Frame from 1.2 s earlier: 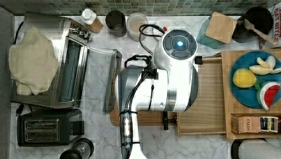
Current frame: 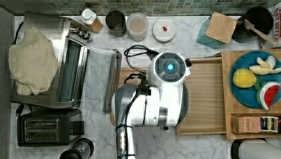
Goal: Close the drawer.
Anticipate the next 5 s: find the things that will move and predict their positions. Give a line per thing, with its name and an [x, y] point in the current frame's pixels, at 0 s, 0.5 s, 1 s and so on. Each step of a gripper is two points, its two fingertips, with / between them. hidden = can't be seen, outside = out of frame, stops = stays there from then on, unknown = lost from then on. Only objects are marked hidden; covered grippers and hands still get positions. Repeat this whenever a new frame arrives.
wooden drawer with black handle: [201, 97] [201, 97] [201, 97] [201, 97] [201, 97] [204, 97] [212, 96] [232, 95] [245, 95] stops
gripper: [157, 83]/[153, 82] [147, 85]/[143, 84] [149, 87]/[146, 87] [151, 94]/[147, 94] [152, 98]/[149, 98] [161, 98]/[158, 98] [173, 97]/[170, 97] [193, 94]/[190, 95] [209, 92]/[206, 92] [209, 89]/[206, 90] [209, 89]/[206, 90]

